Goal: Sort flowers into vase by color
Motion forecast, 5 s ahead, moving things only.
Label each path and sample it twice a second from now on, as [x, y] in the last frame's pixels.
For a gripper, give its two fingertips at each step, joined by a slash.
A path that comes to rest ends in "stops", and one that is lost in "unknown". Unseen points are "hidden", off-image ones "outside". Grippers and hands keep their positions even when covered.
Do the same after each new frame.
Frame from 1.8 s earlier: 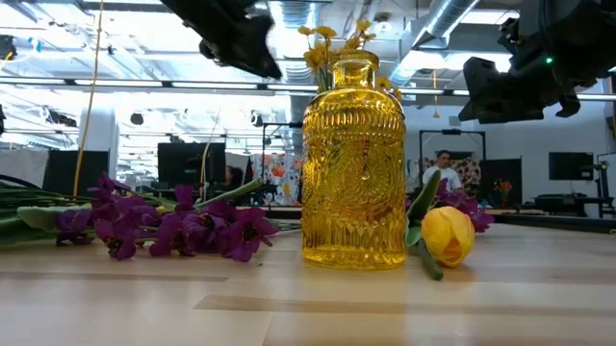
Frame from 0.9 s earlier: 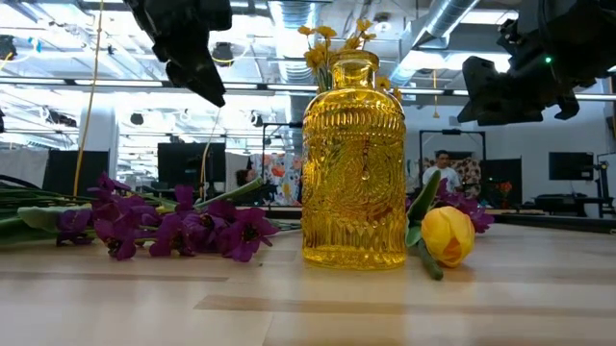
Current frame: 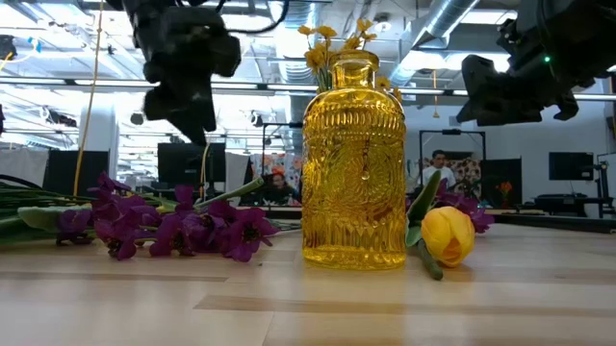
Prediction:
orange-red tulip: [202, 204] [202, 204] [202, 204] [202, 204] [183, 202] [183, 181] [200, 146] [218, 111] [225, 73] [266, 33] [335, 8]
purple flower bunch: [177, 225] [177, 225] [177, 225] [177, 225] [172, 226] [162, 225] [149, 225] [137, 224] stops
robot's left gripper: [202, 145]/[211, 132] [180, 167]/[207, 156] [174, 206]/[207, 199] [180, 209]/[212, 202] [187, 219]/[209, 214] [202, 216]/[203, 215] [223, 172]/[223, 172] [232, 92]/[232, 91] [236, 53]/[236, 53] outside outside

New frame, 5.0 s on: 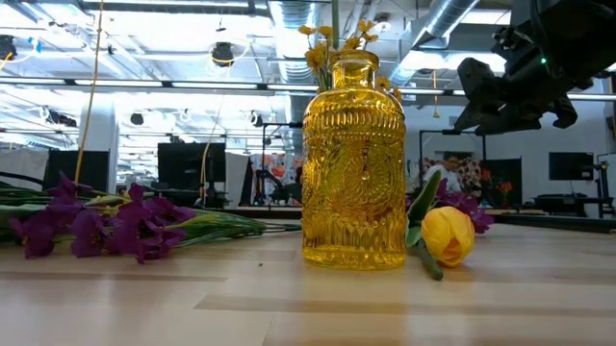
orange-red tulip: [335, 8] [338, 8] [340, 9] [341, 11] [341, 13] [342, 42] [342, 87] [344, 97] [347, 99] stops
robot's left gripper: outside outside outside outside outside outside outside outside outside outside [249, 52]/[254, 28]

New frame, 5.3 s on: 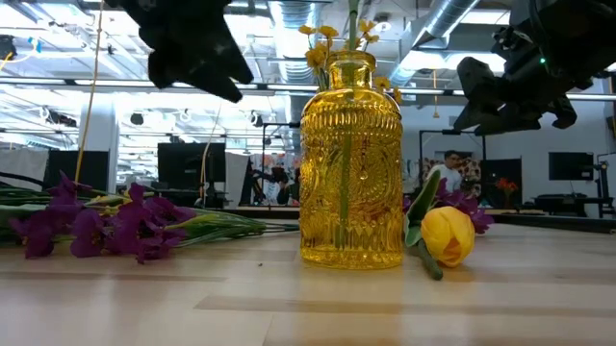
purple flower bunch: [137, 224] [136, 224] [135, 224] [135, 222] [138, 210] [134, 164] [123, 113] [110, 63] [96, 13] [139, 5] [171, 3]
robot's left gripper: [240, 100]/[249, 86] [232, 183]/[242, 180] [232, 213]/[245, 213] [229, 236]/[241, 238] [234, 224]/[235, 224] [227, 174]/[228, 174] [201, 124]/[201, 124] [189, 60]/[188, 58] outside outside [246, 7]/[247, 4]
robot's right gripper: [453, 125]/[472, 131] [452, 125]/[471, 131] [452, 125]/[471, 131] [452, 125]/[471, 131] [446, 123]/[464, 125] [425, 88]/[439, 89] [411, 55]/[420, 58] [399, 9]/[405, 13] outside outside outside

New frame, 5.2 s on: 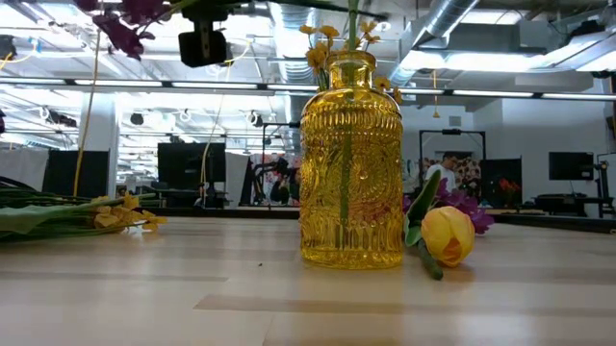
purple flower bunch: [183, 3] [178, 0] [217, 3] [217, 5] [217, 6] [242, 7] [274, 7] [304, 7] [329, 5] [345, 4] hidden
robot's left gripper: outside outside outside outside outside outside [291, 5]/outside outside outside outside outside
robot's right gripper: outside [371, 8]/outside [356, 41]/[349, 24] [354, 38]/[353, 35] [355, 39]/[354, 37] [360, 45]/[359, 43] [389, 40]/[388, 38] [425, 55]/[424, 54] [446, 53]/[446, 52] [440, 22]/[440, 21] outside

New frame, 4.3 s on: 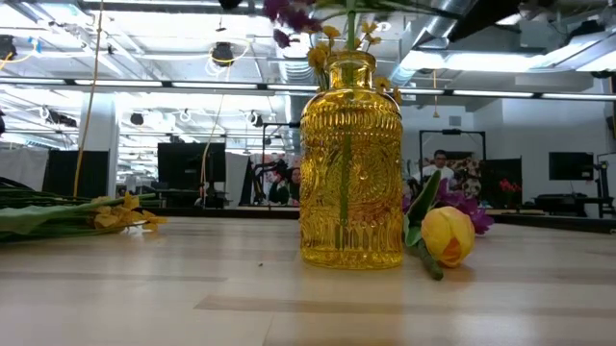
purple flower bunch: [345, 4] hidden hidden hidden hidden hidden hidden [399, 2] hidden hidden hidden
robot's right gripper: [449, 38]/[449, 38] outside outside outside outside outside outside outside stops

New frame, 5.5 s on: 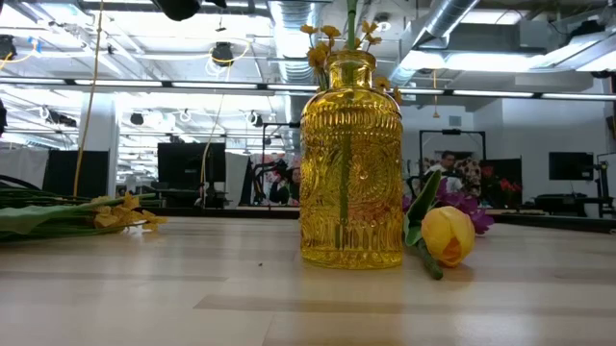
purple flower bunch: hidden hidden [361, 7] [348, 9] [346, 9] [343, 10] [344, 10] [346, 12] [344, 18] [347, 27] [355, 37]
robot's left gripper: outside outside outside outside outside [356, 15]/[356, 15] [359, 24]/[359, 24] [357, 48]/[357, 48] [352, 66]/[353, 65] [352, 69]/[353, 67] [350, 75]/[354, 66]
robot's right gripper: outside outside outside [441, 3]/[450, 11] [427, 23]/[437, 27] stops

